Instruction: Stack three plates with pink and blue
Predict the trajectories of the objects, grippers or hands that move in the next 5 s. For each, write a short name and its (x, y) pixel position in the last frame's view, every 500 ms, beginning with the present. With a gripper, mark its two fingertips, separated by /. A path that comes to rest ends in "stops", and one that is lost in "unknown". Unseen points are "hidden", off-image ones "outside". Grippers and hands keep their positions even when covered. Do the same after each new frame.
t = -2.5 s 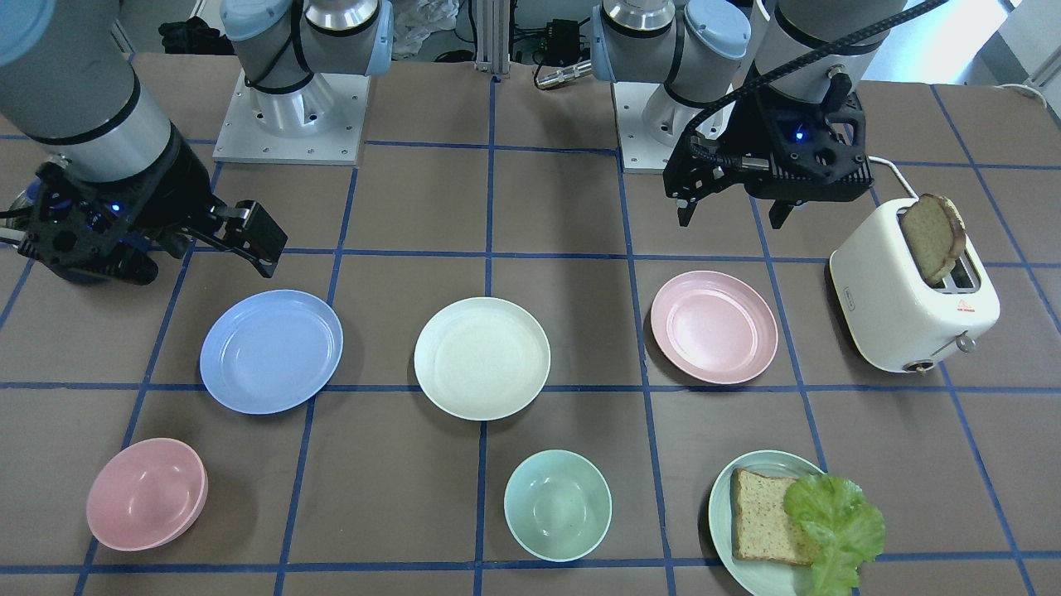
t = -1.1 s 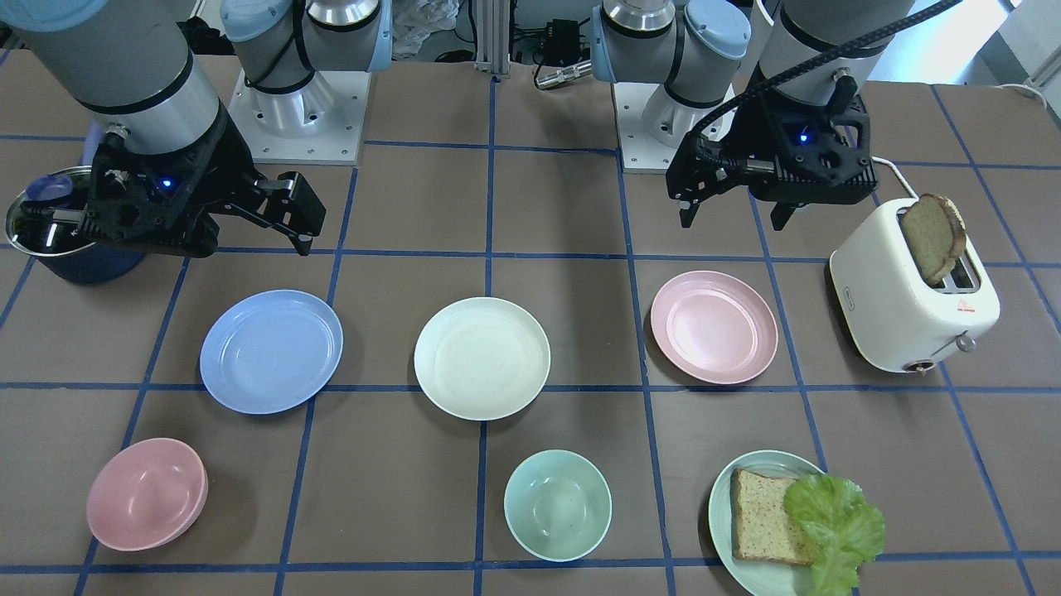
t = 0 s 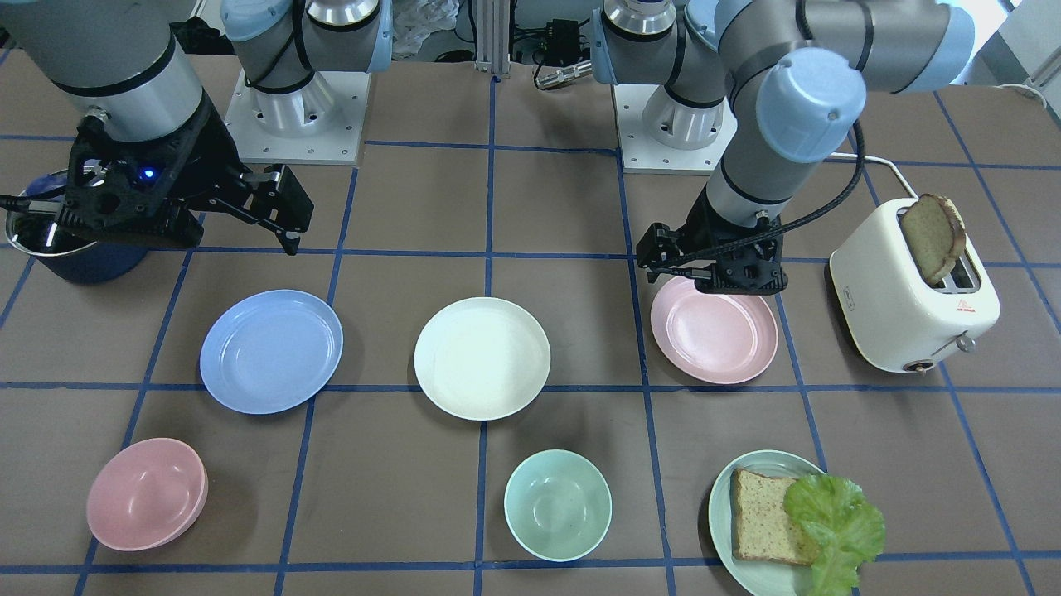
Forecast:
pink plate: (714, 326) (714, 326) (714, 327) (713, 328) (705, 331) (645, 341) (570, 343) (502, 345) (495, 349) (488, 354) (486, 356)
robot's left gripper: (720, 276)/(654, 275) (692, 308)/(636, 308) (683, 313)/(633, 313) (665, 320)/(644, 320) (651, 325)/(647, 325) (586, 332)/(582, 333) (478, 331)/(475, 331) (438, 335)/(434, 335) (429, 340)/(426, 340) (448, 342)/(403, 342) (536, 336)/(463, 337)
robot's right gripper: (292, 247)/(204, 240) (287, 251)/(199, 244) (277, 254)/(189, 245) (251, 260)/(161, 255) (195, 276)/(112, 273) (183, 302)/(107, 301) (192, 329)/(136, 327) (207, 339)/(162, 338) (219, 342)/(183, 342) (222, 346)/(191, 346) (223, 351)/(195, 351)

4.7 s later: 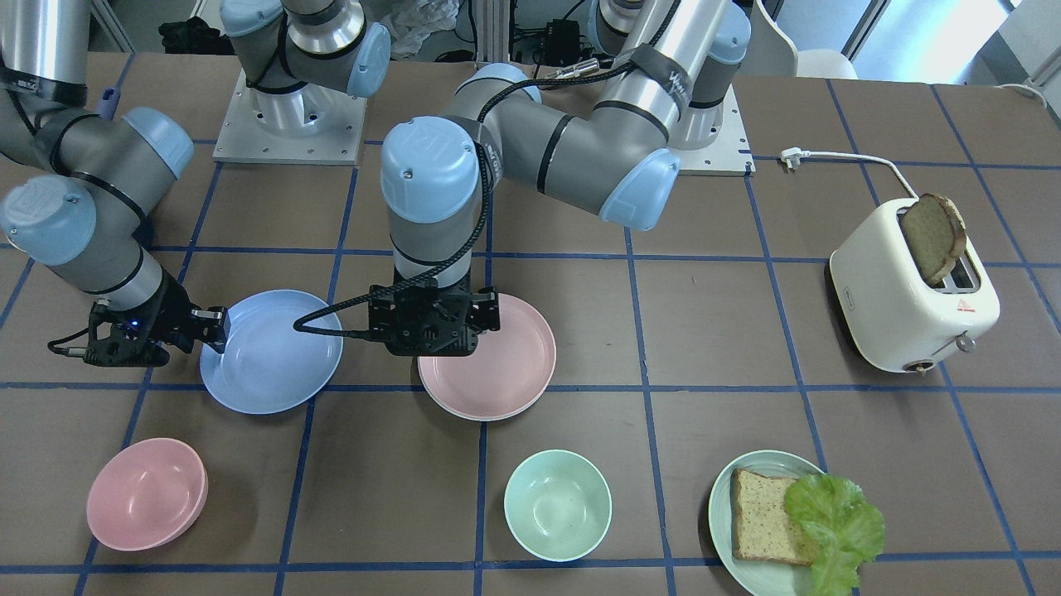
blue plate: (270, 351) (270, 358) (269, 364) (273, 369) (290, 373) (355, 374) (405, 370) (438, 361) (470, 351) (489, 346) (490, 345)
robot's left gripper: (472, 341)/(405, 342) (592, 310)/(517, 311) (690, 210)/(610, 208) (723, 189)/(641, 188) (735, 192)/(653, 191) (734, 193)/(652, 192) (737, 192)/(655, 192) stops
robot's right gripper: (223, 348)/(193, 348) (221, 354)/(196, 354) (205, 362)/(202, 362) (200, 364)/(197, 364) (219, 367)/(216, 367) (296, 364)/(293, 364) (368, 346)/(365, 346) (407, 335)/(404, 335) (423, 332)/(420, 332) stops

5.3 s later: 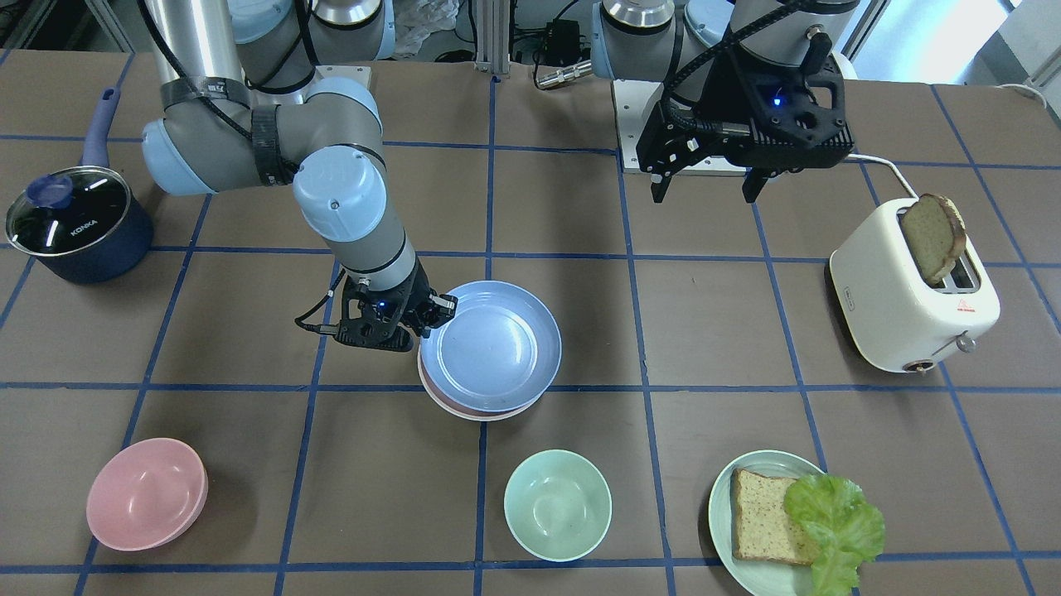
robot's right gripper: (426, 331)/(423, 330) (426, 330)/(424, 329) (428, 334)/(419, 333) (434, 342)/(403, 339) (410, 348)/(372, 347) (371, 344)/(327, 344) (357, 323)/(306, 323) (313, 280)/(254, 279) (310, 238)/(226, 235) (311, 212)/(228, 208) (313, 201)/(229, 200)

